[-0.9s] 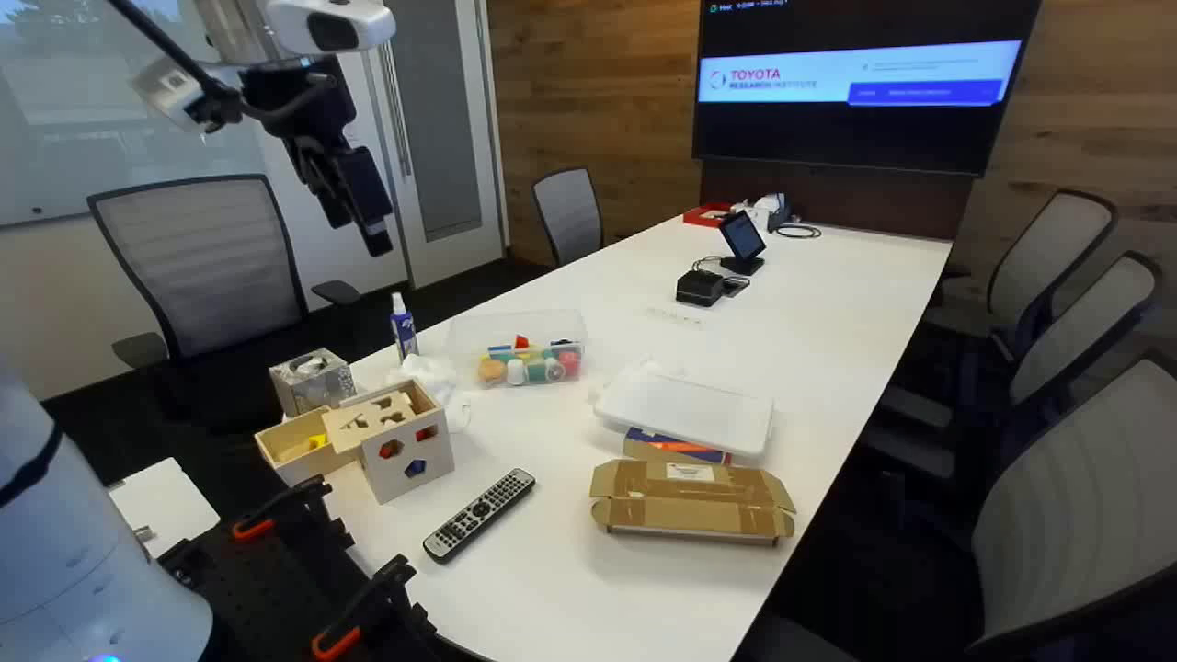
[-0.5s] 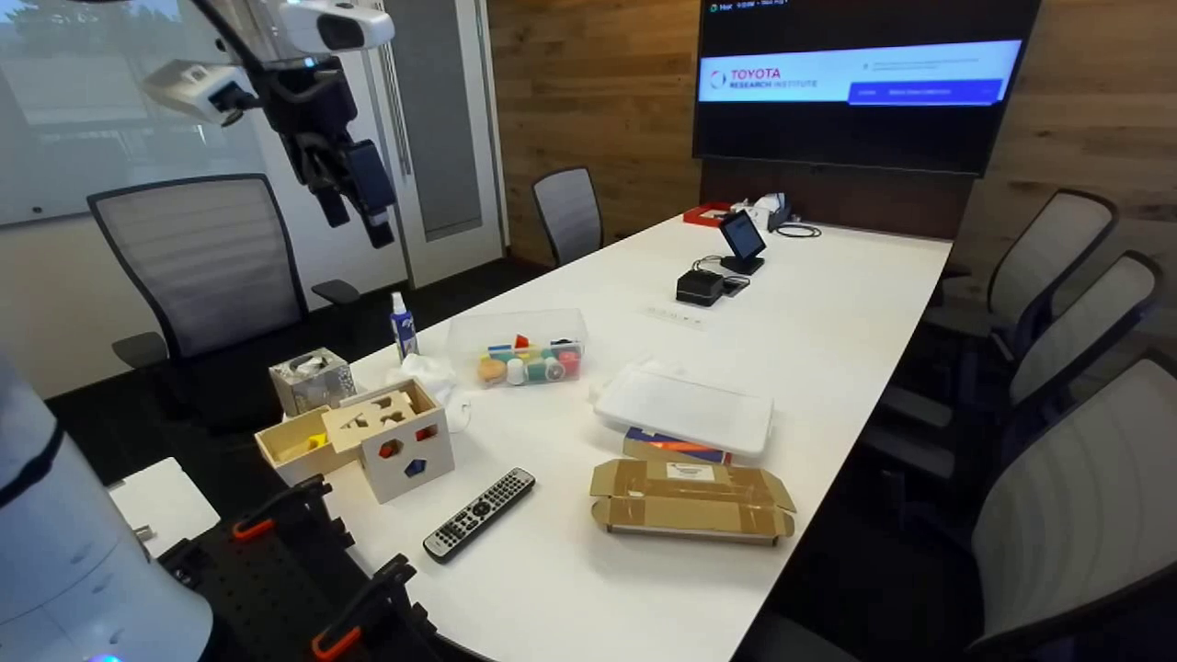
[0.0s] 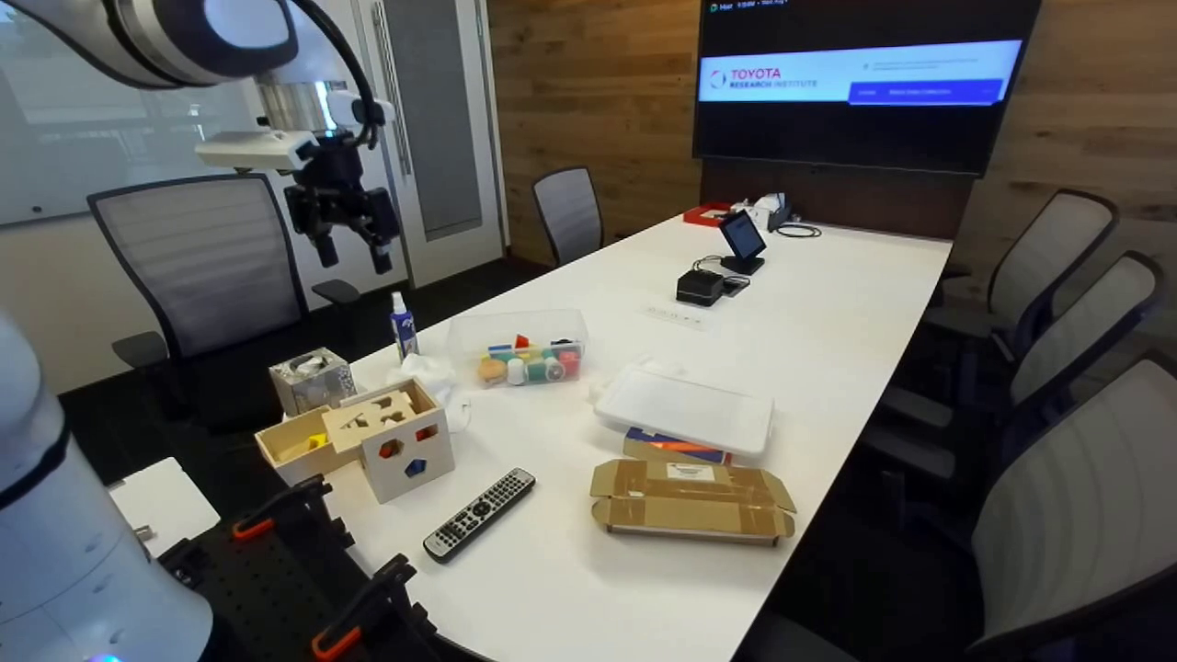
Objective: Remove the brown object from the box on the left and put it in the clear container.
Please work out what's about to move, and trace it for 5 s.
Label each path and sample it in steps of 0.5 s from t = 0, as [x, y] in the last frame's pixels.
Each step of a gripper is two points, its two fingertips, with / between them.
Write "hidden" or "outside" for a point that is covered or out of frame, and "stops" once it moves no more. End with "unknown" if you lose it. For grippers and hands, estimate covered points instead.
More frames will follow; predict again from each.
light brown wooden piece: [294, 451] [294, 451] [294, 451] [294, 451] [294, 451] [294, 451] [294, 451] [295, 451] [297, 451] [299, 451] [315, 435]
gripper: [385, 271]/[335, 265] [378, 310]/[325, 313] [372, 341]/[321, 344] [344, 368]/[297, 368] [322, 397]/[278, 394] [327, 417]/[283, 413] [325, 428]/[280, 424] [325, 439]/[279, 434] [322, 448]/[277, 441] [314, 449]/[294, 446] [309, 443]/[301, 442]

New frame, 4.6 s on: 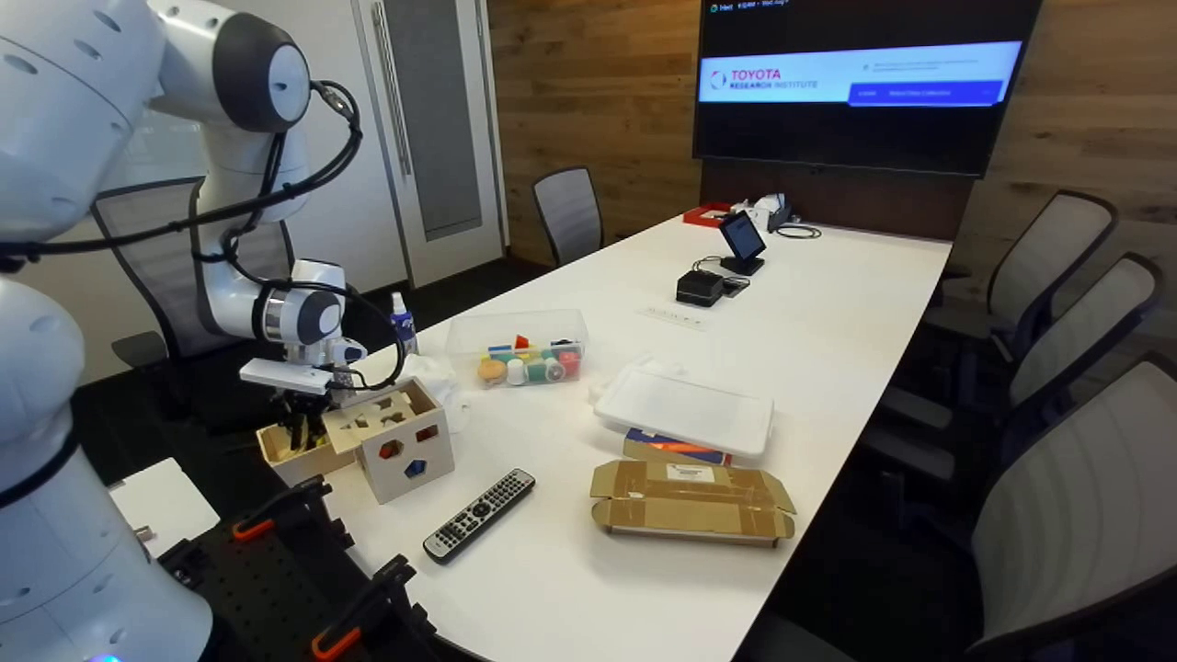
light brown wooden piece: [300, 451] [319, 431] [338, 412] [353, 384] [409, 338] [476, 312] [499, 320] [493, 368] stops
gripper: [313, 449]/[298, 446] [309, 442]/[302, 440] [336, 412]/[332, 411] [358, 372]/[354, 371] [407, 321]/[403, 321] [480, 297]/[476, 298] [500, 308]/[496, 309] [514, 315]/[493, 317] [530, 295]/[495, 300] [513, 283]/[473, 286] [485, 305]/[438, 304]

